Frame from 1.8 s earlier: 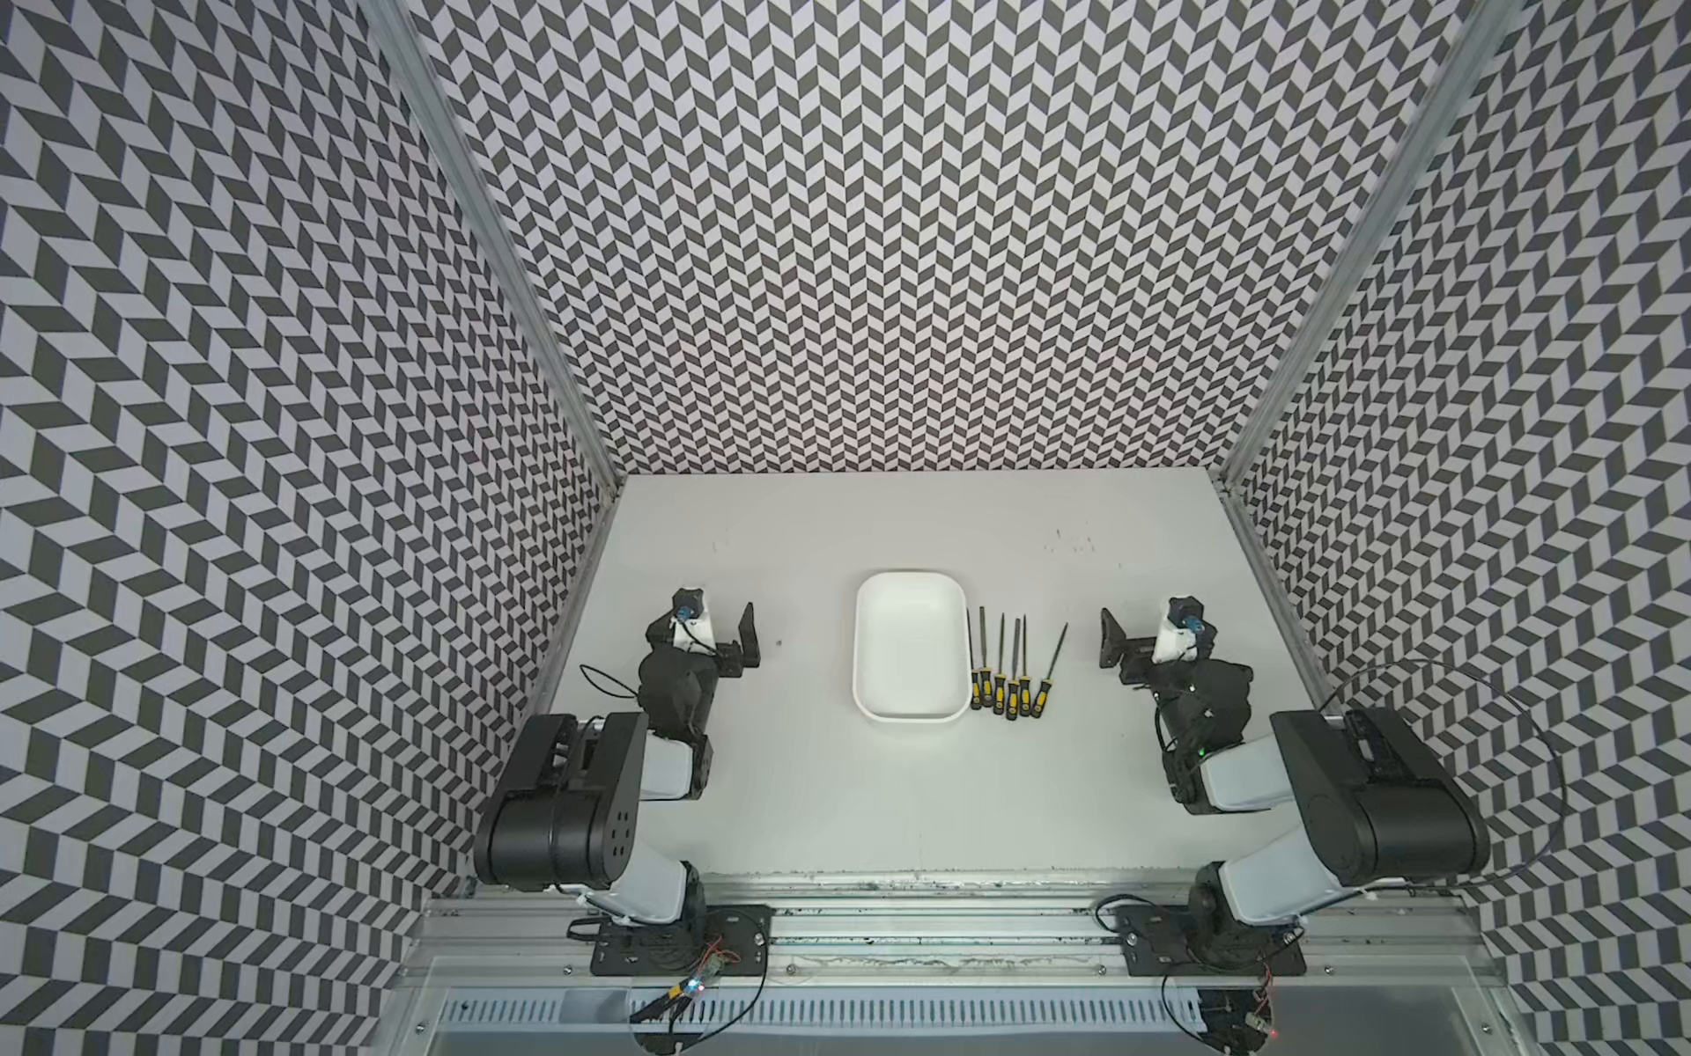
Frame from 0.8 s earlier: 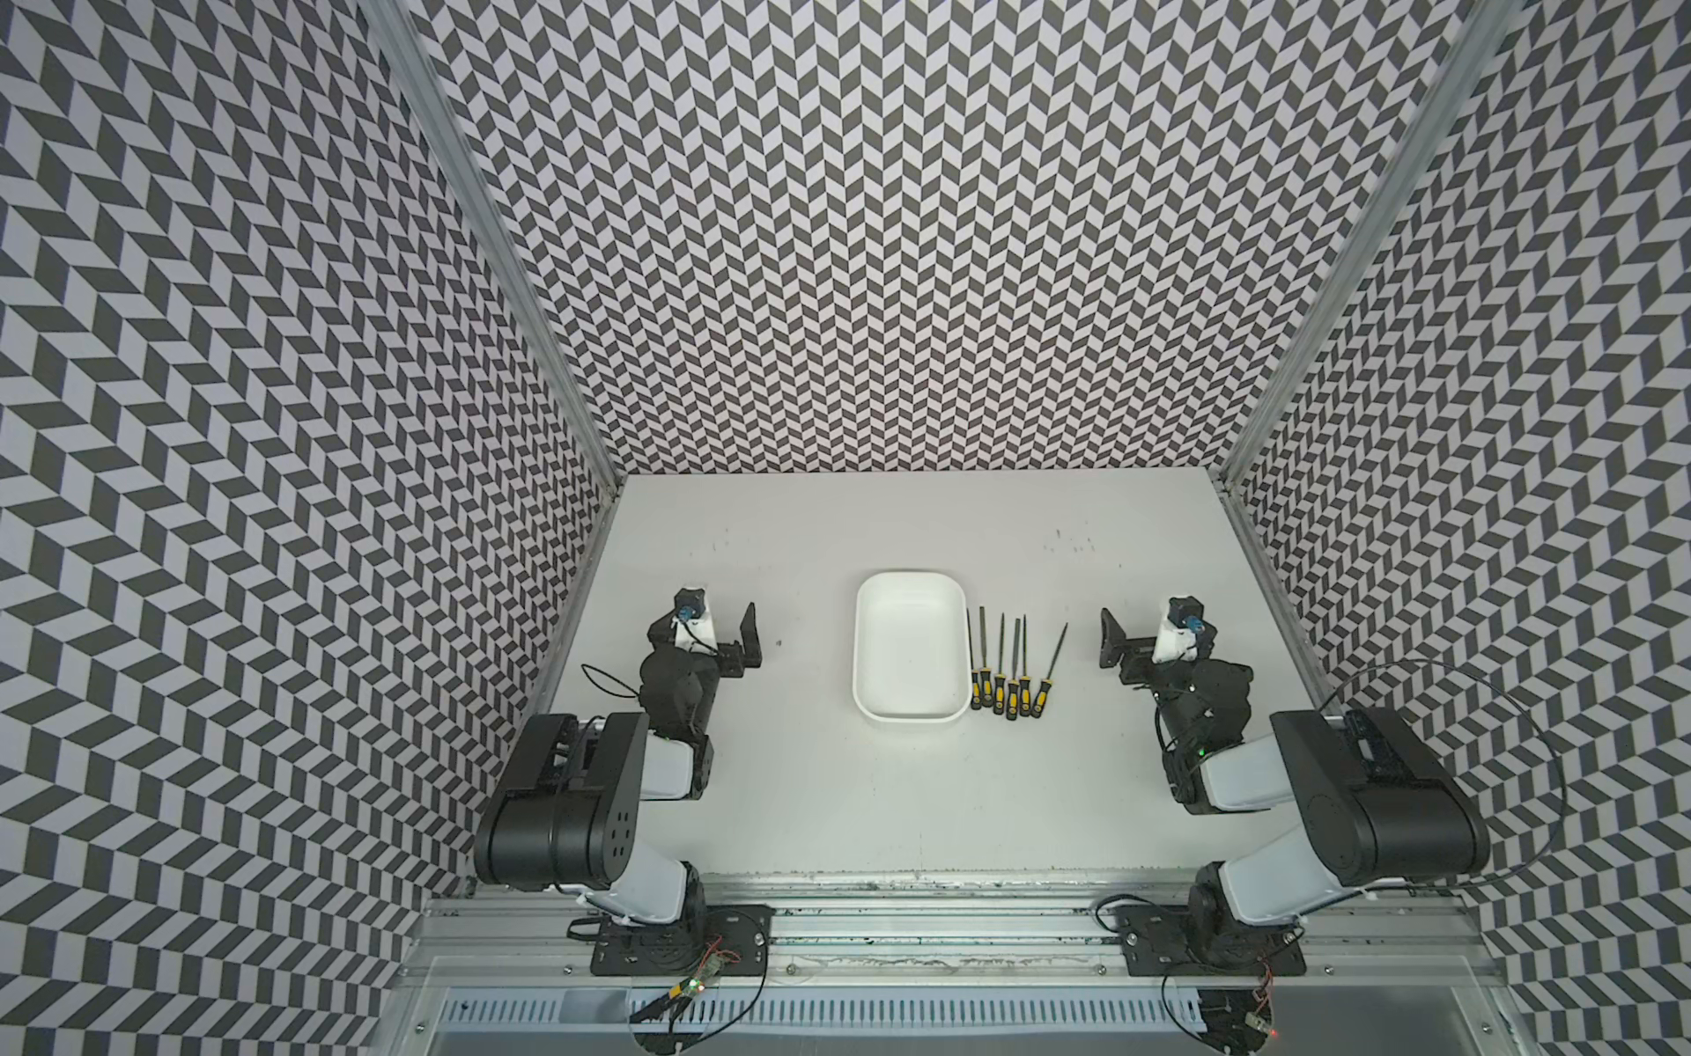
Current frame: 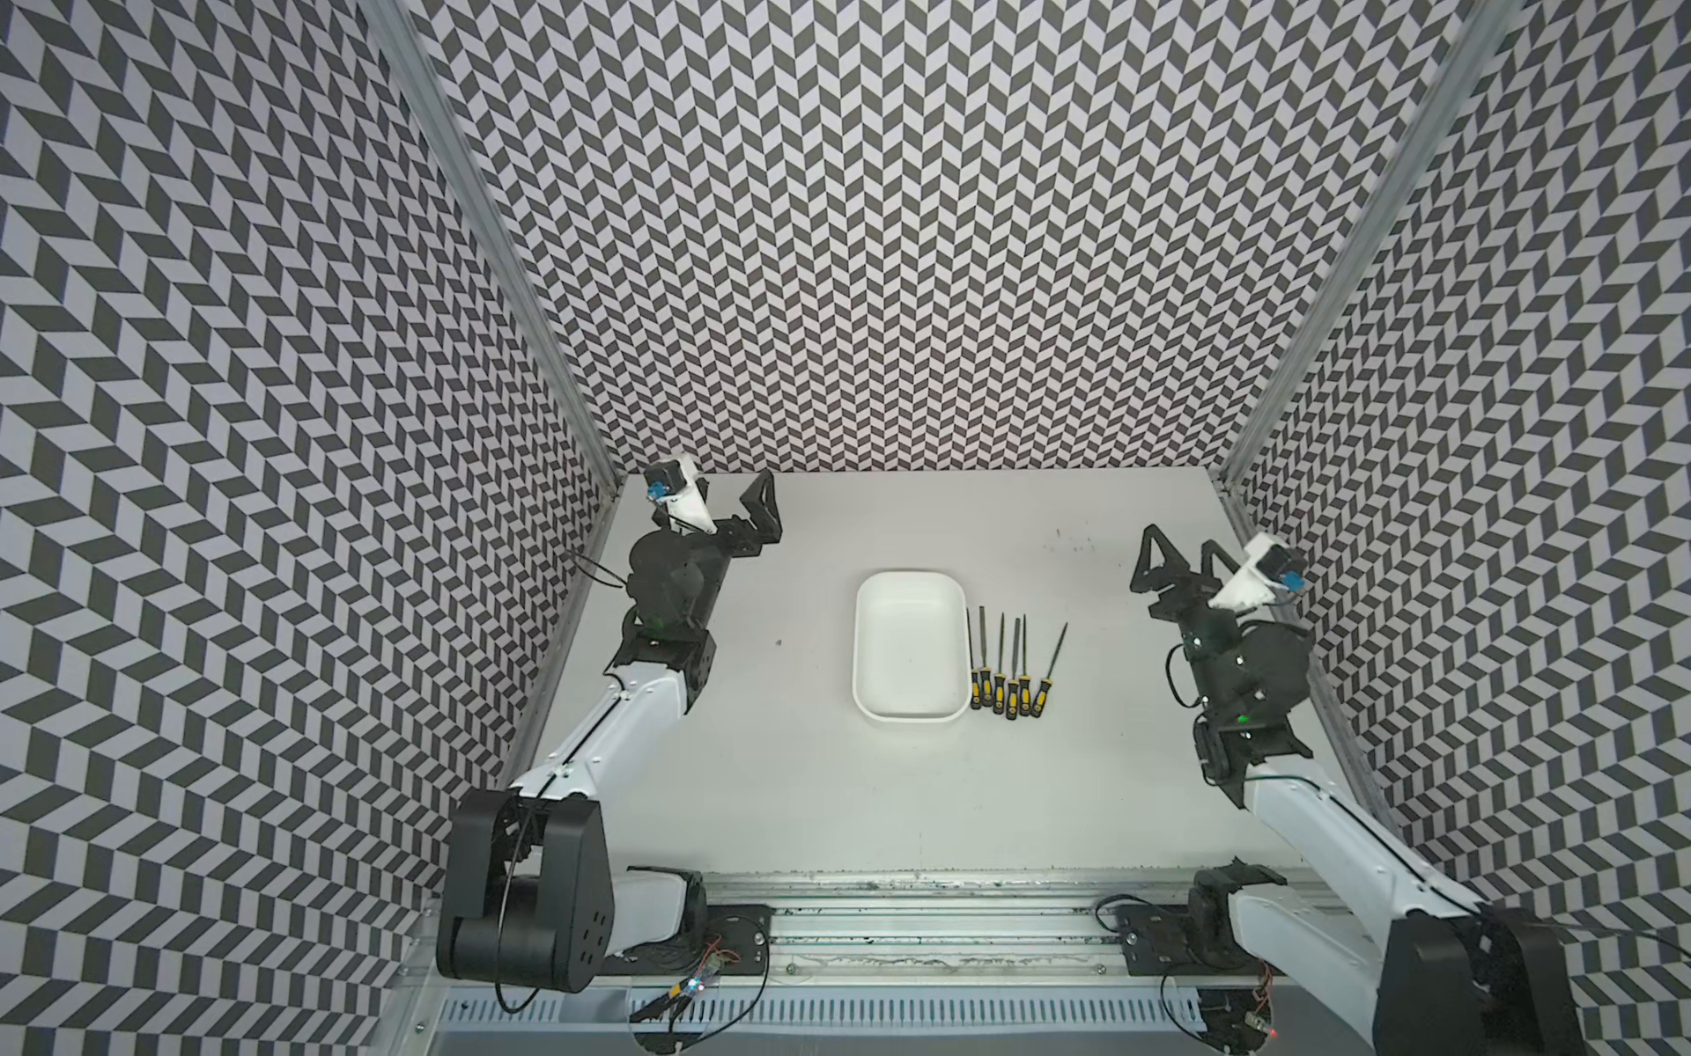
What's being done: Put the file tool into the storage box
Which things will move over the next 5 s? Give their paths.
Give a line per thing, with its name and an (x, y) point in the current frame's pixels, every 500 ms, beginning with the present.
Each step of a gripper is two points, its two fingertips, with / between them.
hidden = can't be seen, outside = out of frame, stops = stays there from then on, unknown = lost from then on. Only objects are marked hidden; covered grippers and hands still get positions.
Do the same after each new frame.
robot's left gripper: (705, 483)/(768, 476) (747, 515)/(796, 511) (750, 525)/(803, 518) (745, 520)/(801, 512) (741, 519)/(797, 510) (741, 519)/(797, 510) (738, 516)/(795, 507) stops
robot's right gripper: (1146, 529)/(1200, 544) (1050, 522)/(1102, 527) (1062, 589)/(1090, 596) (1072, 623)/(1089, 633) (1055, 664)/(1071, 673) (1042, 655)/(1059, 665) (1037, 647)/(1053, 655) (1041, 645)/(1043, 646) stops

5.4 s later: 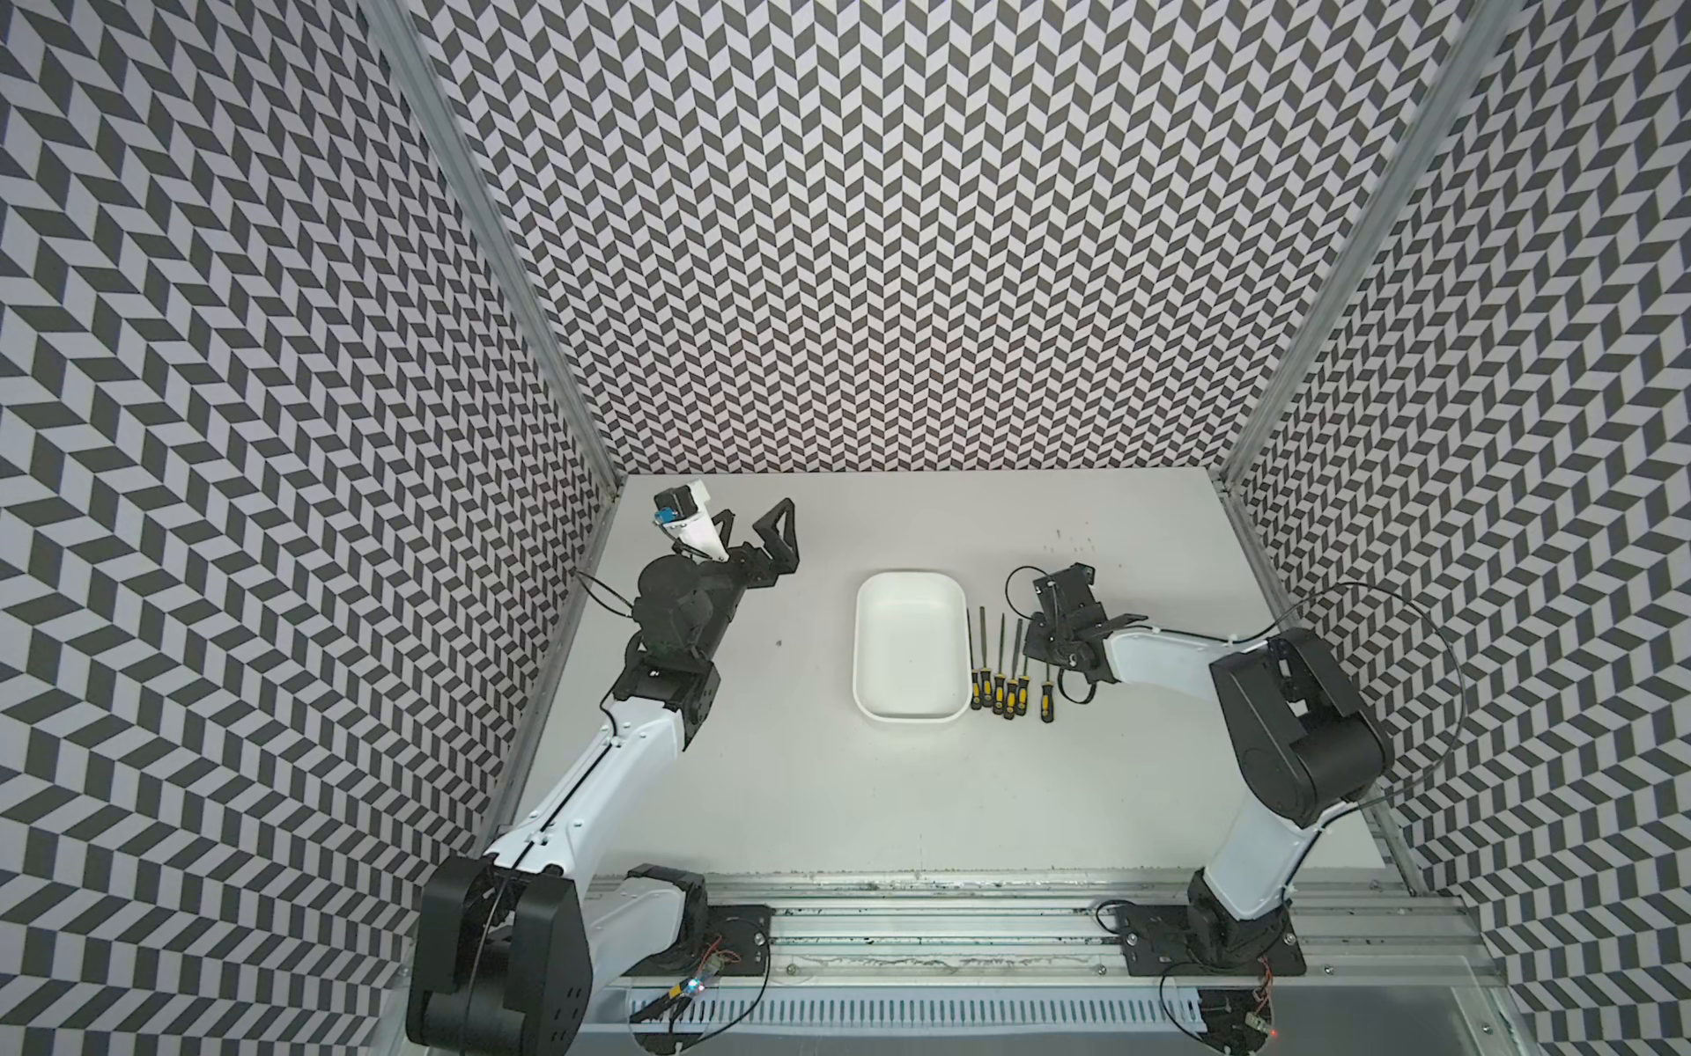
file with black and yellow handle: (1046, 681) (1040, 671) (1032, 658) (1030, 659) (1036, 662) (1043, 667) (1040, 663) (1036, 656) (1018, 619) (979, 577) (946, 578)
robot's left gripper: (730, 513)/(789, 503) (773, 521)/(828, 518) (814, 532)/(862, 531) (805, 521)/(855, 522) (799, 516)/(850, 517) (793, 513)/(846, 514) (793, 513)/(845, 514) (785, 508)/(839, 510) (825, 533)/(873, 533) (859, 535)/(896, 538) (873, 534)/(908, 541)
robot's right gripper: (1046, 640)/(1048, 640) (1040, 607)/(1041, 607) (1025, 593)/(1037, 597) (1021, 644)/(1053, 653) (1038, 666)/(1068, 673) (1032, 667)/(1062, 671) (1039, 680)/(1068, 682) (1043, 668)/(1053, 669) (1011, 611)/(1020, 613) (976, 593)/(982, 593) (941, 594)/(946, 594)

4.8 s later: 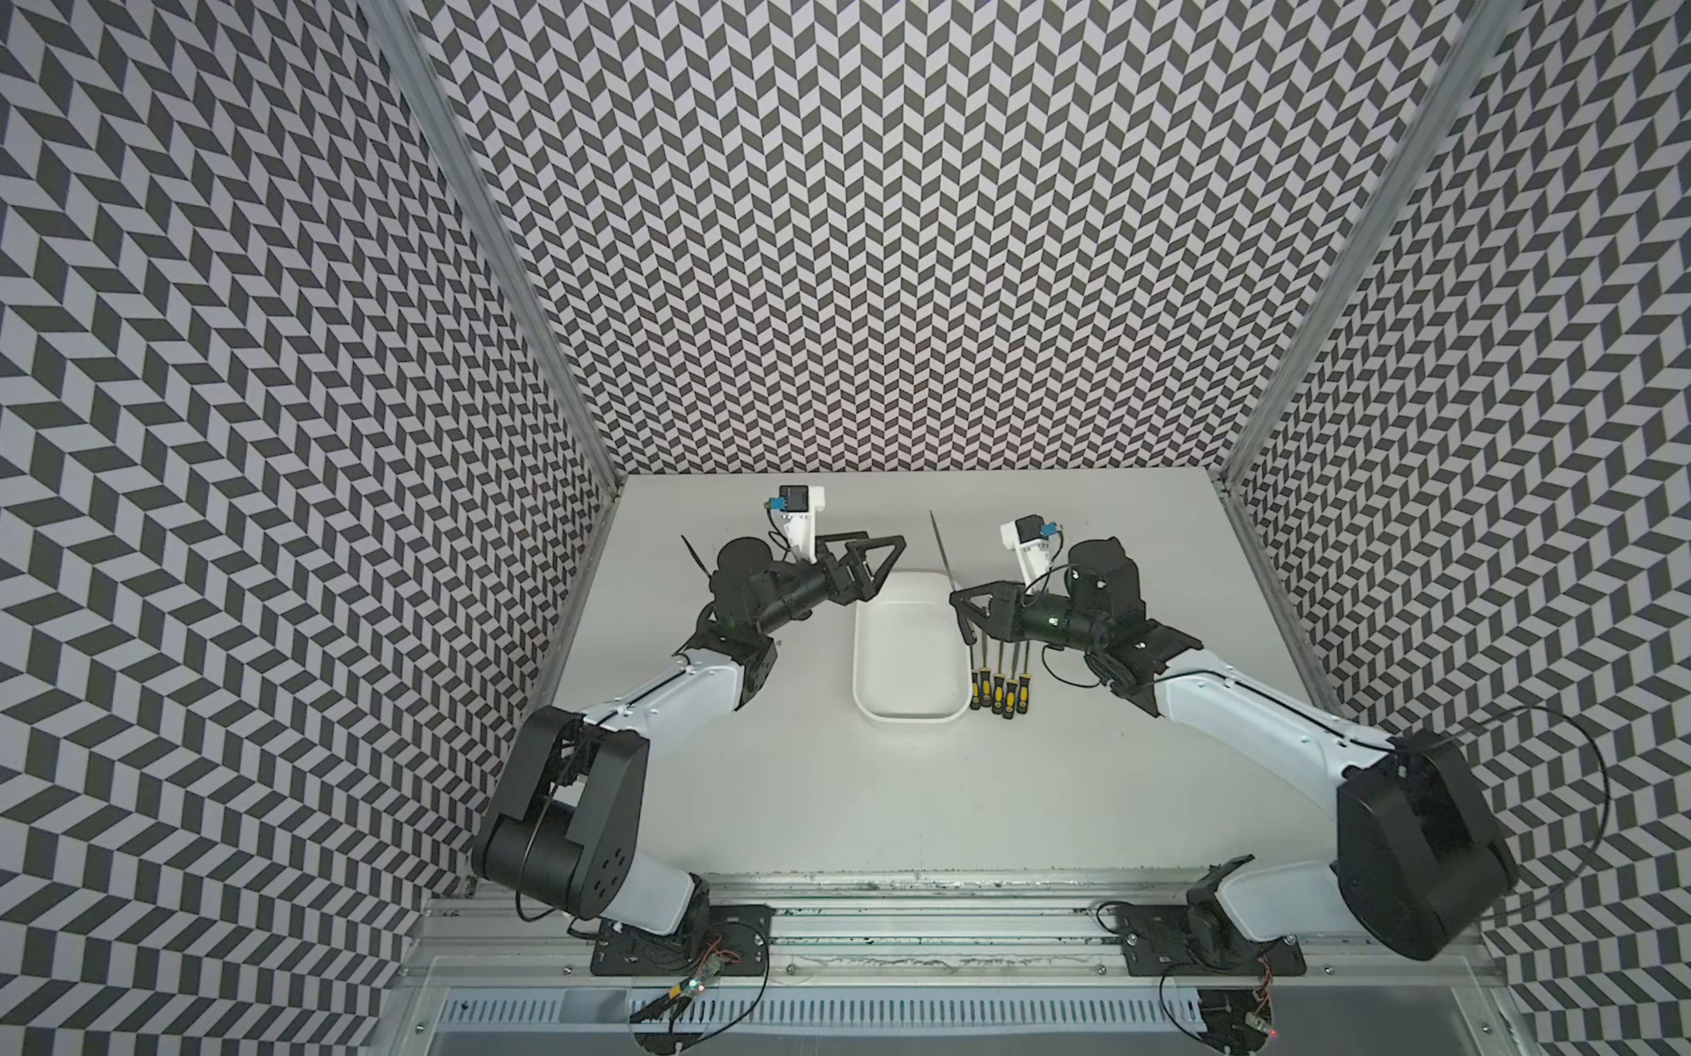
file with black and yellow handle: (954, 586) (934, 566) (919, 556) (913, 555) (909, 562) (909, 596) (926, 632) (930, 659) (940, 669) stops
robot's left gripper: (869, 536)/(904, 542) (879, 534)/(914, 540) (904, 542)/(913, 544) (914, 546)/(915, 547) (917, 534)/(918, 534) (917, 587)/(918, 587) (932, 619)/(933, 619) (933, 647)/(935, 647) (932, 656)/(947, 655) (922, 645)/(948, 644) (887, 557)/(920, 556)
robot's right gripper: (951, 598)/(957, 598) (930, 577)/(935, 577) (909, 569)/(914, 568) (906, 574)/(914, 573) (936, 549)/(983, 554) (989, 464)/(1037, 485) (1002, 475)/(1047, 497) (1004, 482)/(1049, 503) (1007, 479)/(1053, 499) (1010, 486)/(1056, 506) (1020, 605)/(1056, 620)

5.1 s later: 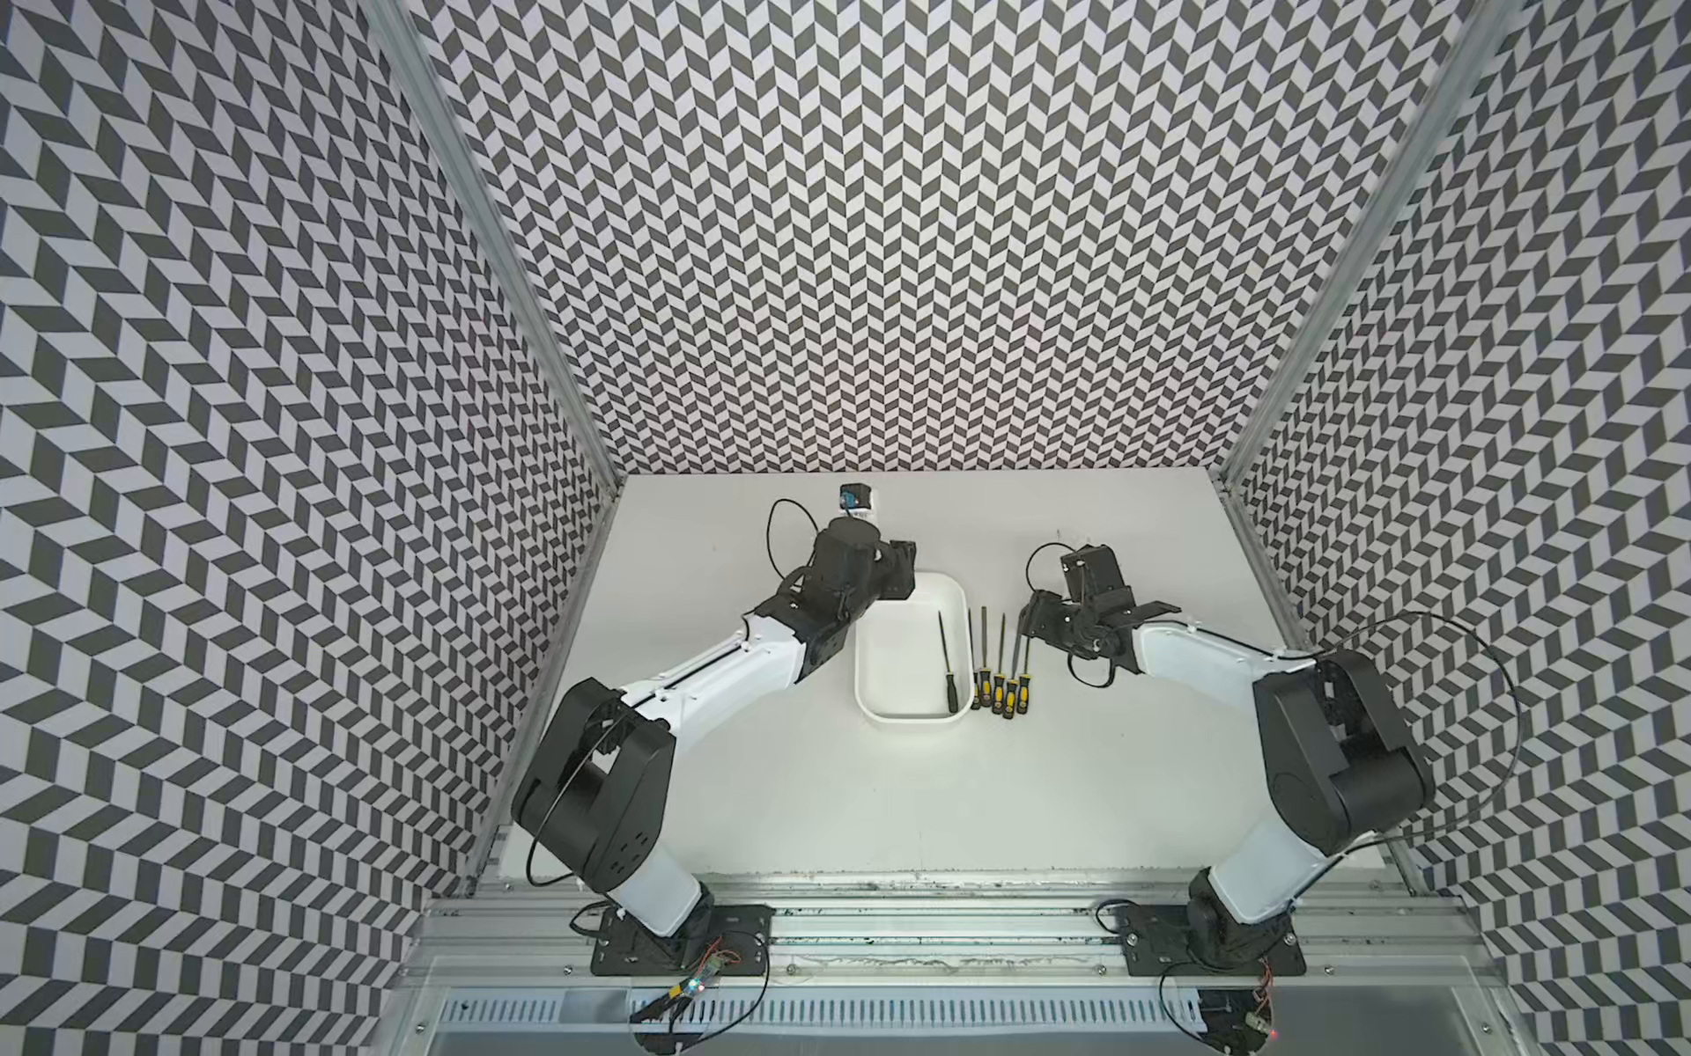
file with black and yellow handle: (1025, 673) (1025, 673) (1025, 673) (1026, 674) (1031, 676) (1031, 675) (1022, 659) (1008, 624) (978, 597) (946, 591) (928, 595)
robot's left gripper: (879, 547)/(911, 546) (818, 520)/(852, 516) (813, 524)/(846, 520) (813, 524)/(847, 519) (813, 526)/(846, 521) (813, 526)/(846, 521) (813, 526)/(846, 521) (856, 540)/(884, 536) (896, 548)/(913, 543) (911, 555)/(929, 553) (923, 552)/(928, 552)
robot's right gripper: (1023, 614)/(1058, 628) (1014, 646)/(1049, 656) (1025, 660)/(1061, 668) (1015, 669)/(1051, 675) (1026, 669)/(1061, 674) (1022, 663)/(1041, 665) (1023, 661)/(1025, 661) (1014, 614)/(1016, 615) (970, 582)/(972, 582) (936, 578)/(937, 577) (921, 583)/(922, 583)

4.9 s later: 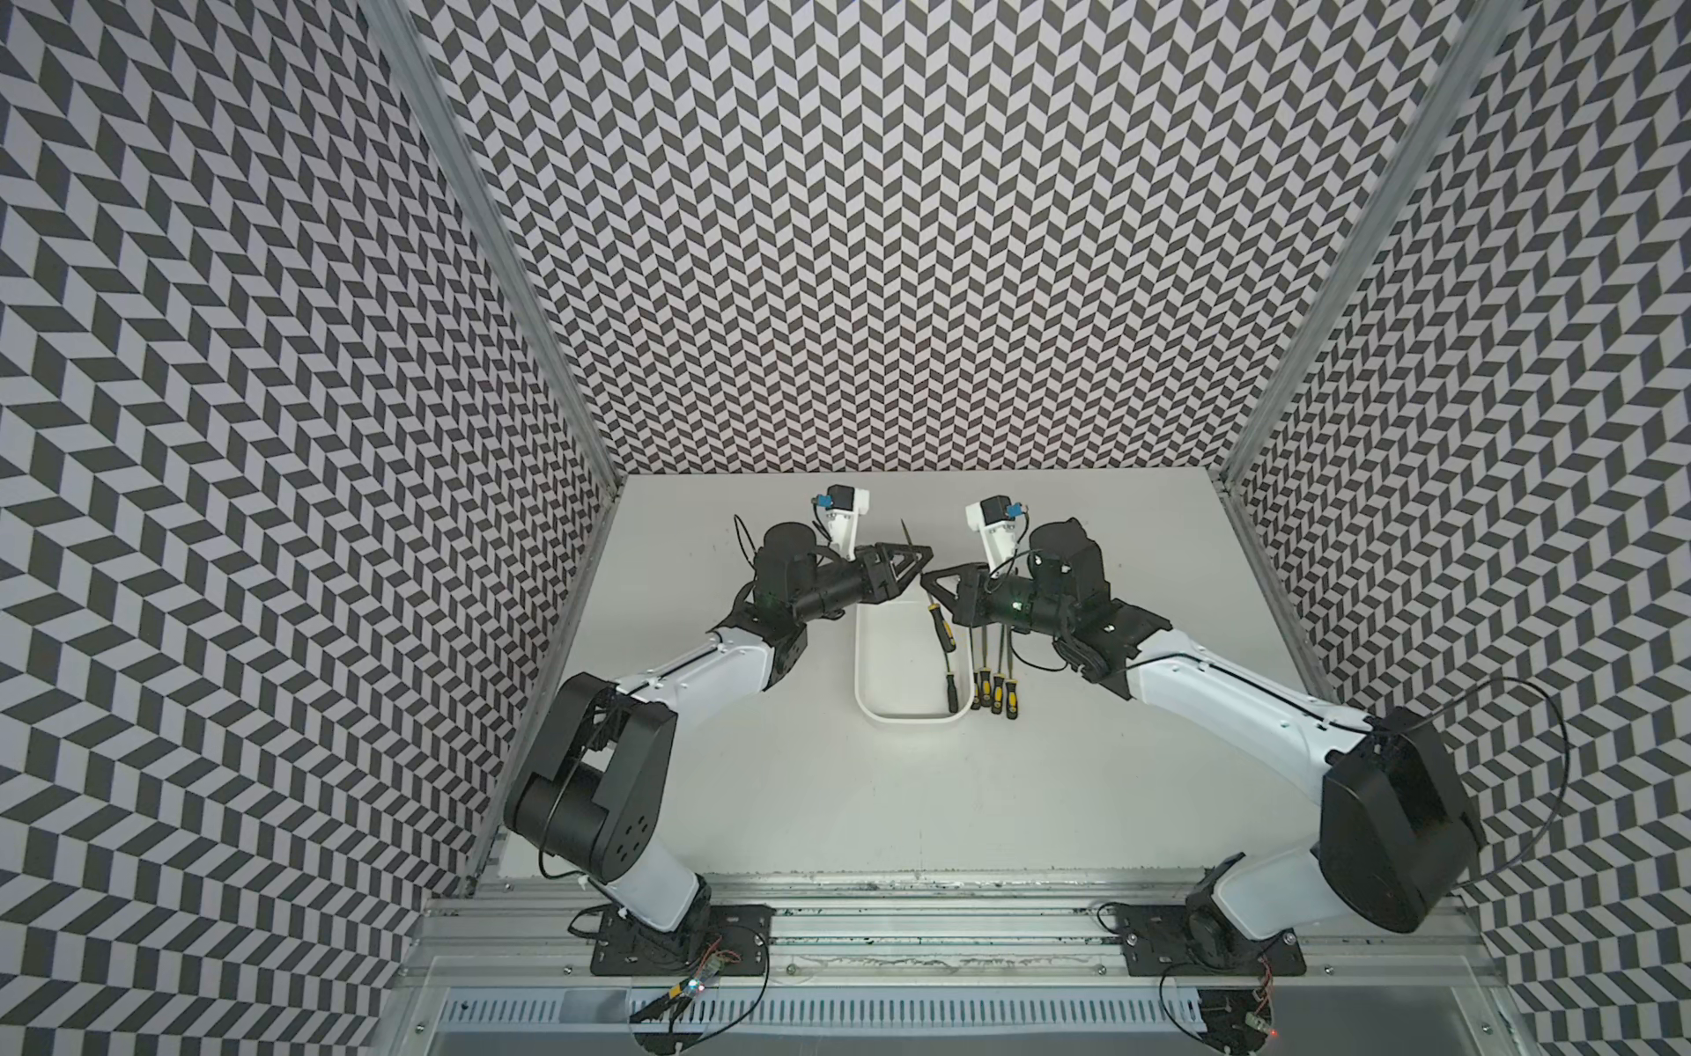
file with black and yellow handle: (930, 594) (919, 597) (919, 618) (930, 649) (933, 671) stops
file with black and yellow handle: (1009, 676) (1009, 676) (1009, 676) (1009, 676) (1009, 676) (1009, 676) (1009, 676) (1009, 676) (1009, 676) (1015, 672) (1001, 629)
robot's left gripper: (915, 553)/(931, 552) (924, 554)/(925, 554) (925, 577)/(927, 577) (937, 612)/(939, 612) (936, 636)/(945, 634) (917, 641)/(953, 637) (882, 538)/(927, 538) (865, 546)/(909, 545) (857, 536)/(902, 534) (848, 538)/(892, 535) (868, 541)/(907, 537)
robot's right gripper: (921, 580)/(922, 580) (918, 585)/(923, 584) (944, 562)/(971, 560) (951, 564)/(978, 563) (957, 564)/(984, 564) (960, 565)/(987, 565) (1003, 651)/(1021, 653) (1007, 685)/(1029, 688) (1005, 681)/(1025, 684) (1011, 677)/(1020, 678) (997, 607)/(1006, 608)

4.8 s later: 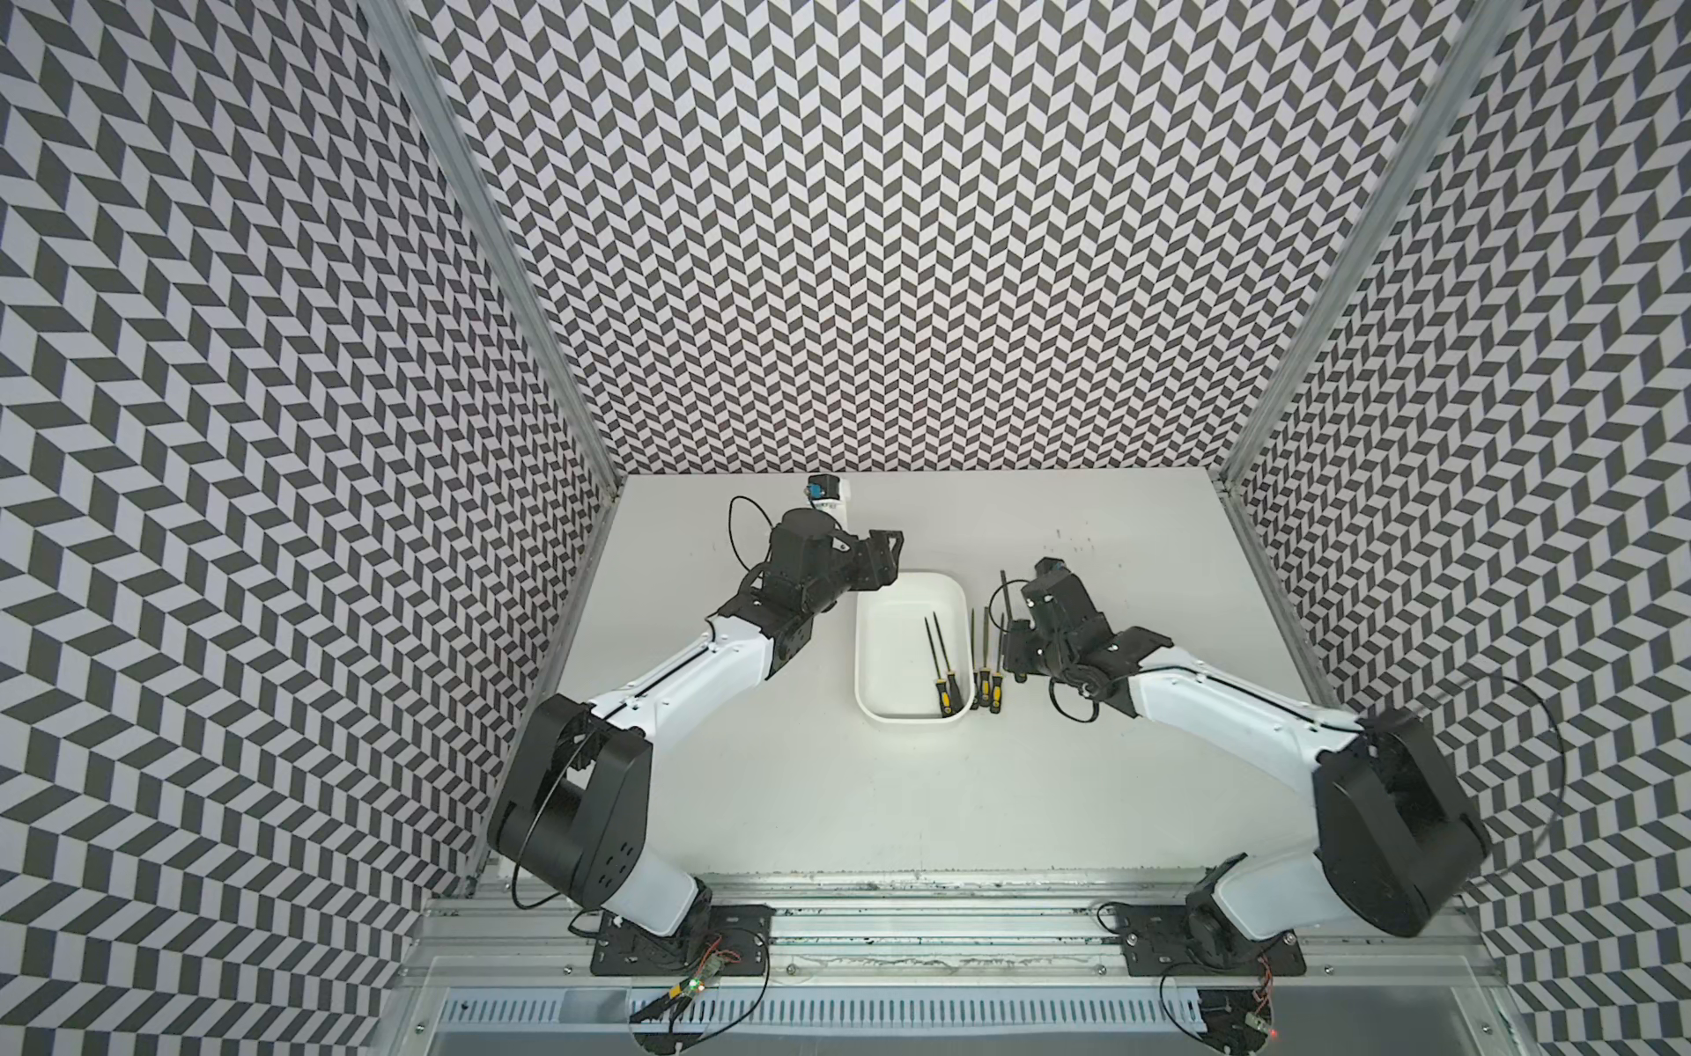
file with black and yellow handle: (1015, 636) (975, 616) (946, 599) (932, 592) (923, 605) (920, 636) (919, 663) stops
robot's left gripper: (859, 540)/(902, 537) (892, 556)/(922, 551) (918, 564)/(946, 562) (942, 563)/(943, 563) (935, 575)/(936, 575) (928, 612)/(929, 611) (929, 644)/(930, 644) (915, 642)/(949, 636) (910, 589)/(945, 587) (883, 551)/(917, 549) (879, 554)/(913, 551)
robot's right gripper: (1009, 640)/(1019, 641) (969, 612)/(977, 612) (941, 610)/(947, 610) (938, 596)/(941, 596) (944, 579)/(966, 581) (949, 583)/(972, 585) (950, 583)/(973, 585) (951, 581)/(974, 583) (981, 583)/(1005, 587) (984, 654)/(1006, 657) (993, 672)/(1015, 674)

